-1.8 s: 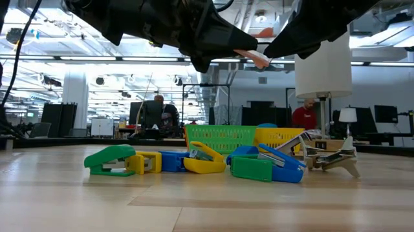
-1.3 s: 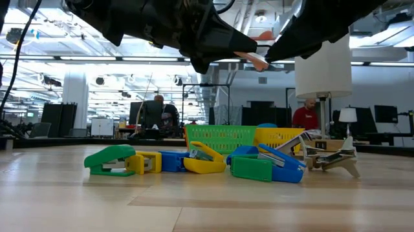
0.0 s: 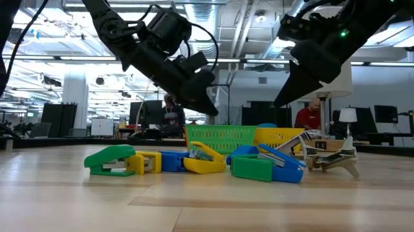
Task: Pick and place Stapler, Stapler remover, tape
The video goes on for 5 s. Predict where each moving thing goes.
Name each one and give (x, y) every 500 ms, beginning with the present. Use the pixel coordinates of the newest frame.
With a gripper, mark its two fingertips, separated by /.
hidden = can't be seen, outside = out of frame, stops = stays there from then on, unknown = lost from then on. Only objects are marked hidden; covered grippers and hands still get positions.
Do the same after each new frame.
lavender staple remover: (296, 147) (296, 147) (296, 147) (296, 147) (295, 148) (293, 150) (292, 151) (283, 143) (270, 130) (263, 122) (262, 122)
robot's left gripper: (214, 114)/(216, 114) (215, 107)/(219, 107) (224, 35)/(222, 29) (201, 21)/(194, 16) (200, 21)/(193, 16) (200, 21)/(193, 16) (200, 21)/(193, 16) (200, 22)/(194, 17) (228, 80)/(224, 80) (231, 107)/(226, 105) (239, 112)/(235, 111)
robot's right gripper: (275, 106)/(279, 103) (280, 109)/(282, 107) (305, 116)/(305, 123) (317, 135)/(315, 140) (305, 147)/(306, 155) (294, 149)/(297, 154) (295, 151)/(296, 153) (287, 143)/(287, 144) (266, 119)/(266, 121) stops

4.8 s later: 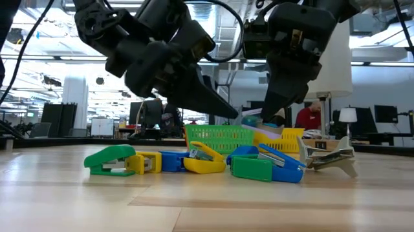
lavender staple remover: (263, 122) (260, 121) (257, 118) (257, 118) (257, 119) (257, 118) (253, 122) (232, 126) (221, 88) (218, 95) hidden
robot's left gripper: (236, 115)/(232, 114) (239, 112)/(235, 110) (240, 118)/(237, 117) (261, 127)/(259, 127) (261, 119)/(261, 119) (261, 120)/(261, 120) (261, 120)/(260, 120) (231, 138)/(230, 138) (221, 67)/(222, 66) (220, 101)/(221, 101) (224, 100)/(225, 97)
robot's right gripper: (264, 119)/(264, 120) (261, 117)/(261, 119) (259, 115)/(259, 117) (259, 115)/(259, 117) (258, 113)/(258, 115) (257, 113)/(257, 116) (259, 111)/(258, 117) (274, 126)/(274, 129) (266, 125)/(268, 125) (267, 124)/(268, 124) (270, 125)/(271, 125)

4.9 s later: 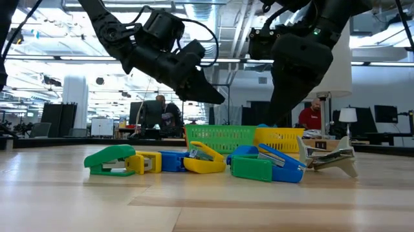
beige staple remover: (328, 158) (328, 158) (328, 158) (328, 158) (328, 158) (325, 158) (319, 158) (314, 159) (313, 158) (305, 152) (288, 135)
robot's left gripper: (222, 102)/(224, 100) (208, 92)/(198, 84) (178, 65)/(167, 58) (128, 52)/(114, 43) (130, 46)/(116, 35) stops
robot's right gripper: (268, 124)/(270, 124) (266, 120)/(266, 121) (253, 111)/(253, 113) (324, 116)/(312, 125) (335, 128)/(332, 136) (363, 108)/(373, 125) (345, 145)/(361, 159) (338, 142)/(354, 156) (327, 142)/(341, 154) (327, 141)/(332, 147) (329, 144)/(330, 145)

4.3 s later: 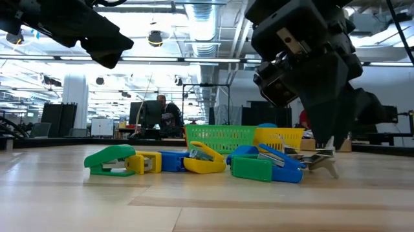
beige staple remover: (311, 159) (295, 141) (278, 124) (259, 106) (225, 85) (211, 76) (208, 75) (207, 77) (207, 79) stops
robot's left gripper: (130, 44)/(117, 33) (130, 44)/(117, 33) (130, 44)/(117, 33) (137, 37)/(125, 25) (180, 47)/(180, 35) (192, 69)/(191, 55) (190, 83)/(190, 65) (192, 79)/(192, 61) (208, 79)/(209, 60) (210, 85)/(212, 68) (211, 81)/(211, 74)
robot's right gripper: (323, 141)/(331, 148) (328, 142)/(332, 146) (323, 144)/(323, 144) (260, 88)/(260, 88) (231, 64)/(231, 64) (224, 80)/(224, 80) (218, 63)/(218, 63) (223, 72)/(223, 72) stops

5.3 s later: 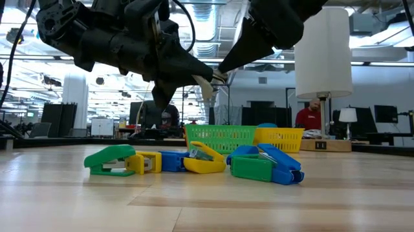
blue mini stapler: (281, 166) (281, 166) (281, 166) (281, 166) (281, 166) (281, 166) (281, 166) (281, 164) (280, 162) (279, 159) (277, 120)
robot's left gripper: (211, 77)/(212, 73) (213, 91)/(214, 89) (217, 91)/(219, 88) (216, 96)/(217, 91) (178, 99)/(173, 86) (181, 99)/(180, 91) (174, 88)/(171, 75) (176, 87)/(173, 74) (176, 87)/(173, 74) (185, 90)/(186, 81) (201, 75)/(201, 69)
robot's right gripper: (221, 71)/(221, 70) (235, 79)/(238, 73) (241, 85)/(245, 76) (246, 95)/(248, 91) (265, 106)/(256, 111) (273, 102)/(270, 120) (275, 146)/(278, 161) (266, 150)/(270, 166) (277, 167)/(278, 171) (286, 174)/(284, 173) (279, 126)/(277, 126)

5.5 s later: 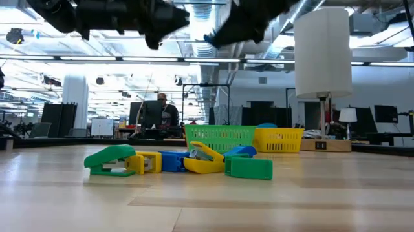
blue mini stapler: (215, 39) hidden hidden hidden (204, 1) (204, 1) (204, 2) (204, 3) (204, 9) stops
robot's left gripper: (189, 19)/(188, 12) outside outside (184, 2)/outside outside (190, 14)/outside outside (206, 2)/outside (215, 1)/outside (214, 3)/outside outside
robot's right gripper: (212, 43)/(214, 45) outside outside outside outside/(198, 1) outside outside/(199, 3) (197, 0)/(199, 4) (199, 11)/(200, 13) (200, 14)/(201, 16) (200, 10)/(201, 13)

